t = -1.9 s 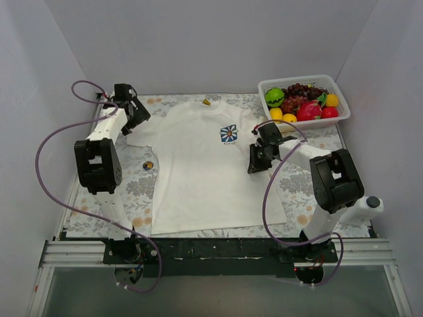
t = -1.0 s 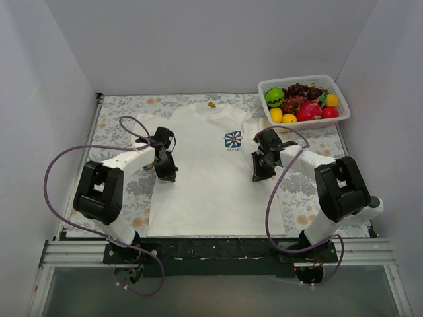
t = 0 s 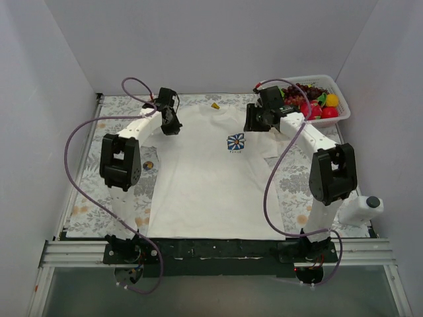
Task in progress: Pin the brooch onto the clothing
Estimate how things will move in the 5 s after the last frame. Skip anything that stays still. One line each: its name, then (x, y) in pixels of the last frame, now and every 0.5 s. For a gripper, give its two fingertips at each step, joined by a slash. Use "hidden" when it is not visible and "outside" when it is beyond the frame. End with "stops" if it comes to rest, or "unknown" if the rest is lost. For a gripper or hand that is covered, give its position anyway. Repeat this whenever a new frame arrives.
robot's left gripper: (176, 134)/(176, 133) (168, 137)/(169, 136) (163, 137)/(163, 137) (158, 138)/(159, 138) (192, 131)/(193, 131) (233, 165)/(234, 166) (231, 180)/(232, 180) (223, 186)/(224, 186) (221, 187)/(222, 187) (218, 182)/(220, 183) (200, 194)/(201, 194)
robot's right gripper: (245, 129)/(253, 130) (257, 124)/(259, 124) (257, 129)/(257, 129) (264, 130)/(264, 130) (262, 123)/(262, 123) (260, 121)/(260, 121) (261, 128)/(261, 128) (261, 137)/(261, 137) (264, 140)/(264, 140) (261, 130)/(261, 130) (249, 183)/(249, 183)

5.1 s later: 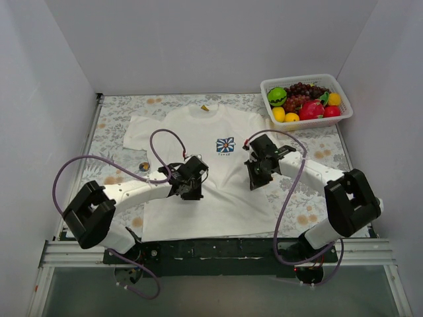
robot's left gripper: (198, 197)/(199, 197) (197, 207)/(198, 207) (196, 208)/(197, 208) (199, 159)/(217, 157) (170, 147)/(188, 137) (142, 156)/(159, 142) (140, 158)/(153, 146) (136, 175)/(148, 163) (136, 173)/(142, 164) (140, 170)/(143, 164) (141, 169)/(144, 163)
robot's right gripper: (251, 188)/(251, 188) (262, 207)/(262, 207) (268, 212)/(268, 212) (247, 171)/(247, 171) (249, 156)/(263, 156) (244, 151)/(259, 150) (238, 153)/(240, 152) (219, 153)/(221, 153) (176, 143)/(176, 143) (153, 160)/(153, 160) (152, 162)/(152, 162)

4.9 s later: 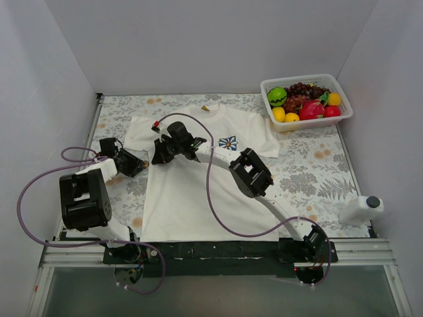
robot's left gripper: (141, 169)/(144, 163) (139, 170)/(144, 159) (136, 167)/(141, 158) (141, 166)/(144, 159) (139, 166)/(143, 160) (133, 154)/(135, 152) (140, 157)/(140, 156) (140, 159)/(140, 158) (134, 165)/(140, 156) (136, 166)/(141, 159) (139, 166)/(143, 160)
robot's right gripper: (152, 162)/(152, 162) (150, 161)/(150, 161) (149, 159)/(149, 159) (146, 162)/(146, 162) (146, 162)/(146, 162) (145, 164)/(148, 162) stops

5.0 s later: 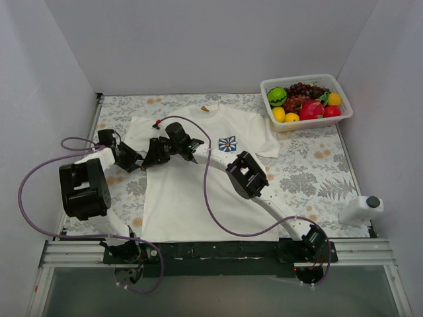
round brooch: (143, 166) (159, 154) (175, 141) (193, 132) (217, 133) (216, 129) (220, 128) hidden hidden hidden hidden
robot's left gripper: (139, 166)/(143, 160) (137, 169)/(143, 161) (128, 157)/(139, 143) (156, 128)/(169, 115) (195, 131)/(207, 119) (200, 129)/(212, 120) (204, 119)/(219, 120) (218, 125)/(237, 135) (218, 130)/(234, 140) (217, 123)/(233, 132) (223, 131)/(226, 133)
robot's right gripper: (143, 166)/(148, 165) (149, 168)/(149, 168) (154, 153)/(154, 153) (199, 128)/(199, 128) (221, 131)/(221, 131) (219, 129)/(219, 129) (221, 126)/(221, 126) (225, 127)/(225, 127) (226, 128)/(226, 128) stops

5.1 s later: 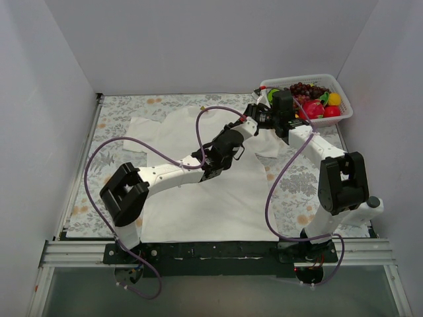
round brooch: hidden hidden (216, 126) (219, 134) (220, 133) (222, 126) (227, 115) (226, 117) stops
robot's left gripper: (223, 131)/(226, 133) (223, 131)/(226, 132) (215, 128)/(216, 129) (222, 139)/(223, 140) (224, 139)/(224, 140) (200, 121)/(217, 131) (200, 117)/(211, 123) (209, 114)/(214, 119) (217, 117)/(220, 120) (220, 117)/(222, 119) (222, 115)/(223, 115)
robot's right gripper: (227, 131)/(227, 131) (225, 126)/(230, 129) (231, 124)/(234, 123) (228, 128)/(228, 124) (222, 131)/(222, 131) (223, 119)/(223, 119) (232, 116)/(232, 116) (232, 114)/(232, 114) (229, 115)/(229, 115) stops

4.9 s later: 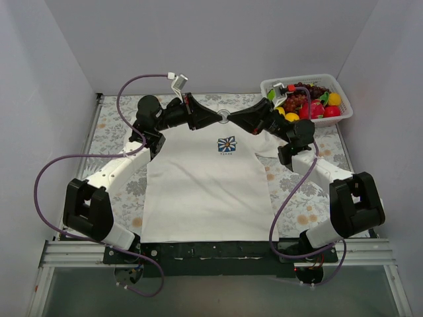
round brooch: (223, 116) (223, 119) (224, 121) (227, 117) (226, 117) (227, 118) (226, 118) (225, 118) (223, 106) (223, 105) (226, 108)
robot's left gripper: (222, 116)/(223, 117) (222, 121)/(222, 121) (219, 121)/(224, 130) (220, 117)/(222, 125) (223, 117)/(224, 121) (224, 116)/(224, 116) (223, 116)/(224, 116) (223, 116)/(223, 116) (221, 106)/(221, 107) stops
robot's right gripper: (228, 115)/(228, 114) (225, 119)/(225, 117) (227, 117)/(227, 117) (232, 113)/(232, 113) (230, 113)/(230, 113) (230, 115)/(230, 113) (229, 116)/(229, 114) (226, 117)/(226, 117) (222, 107)/(222, 107) stops

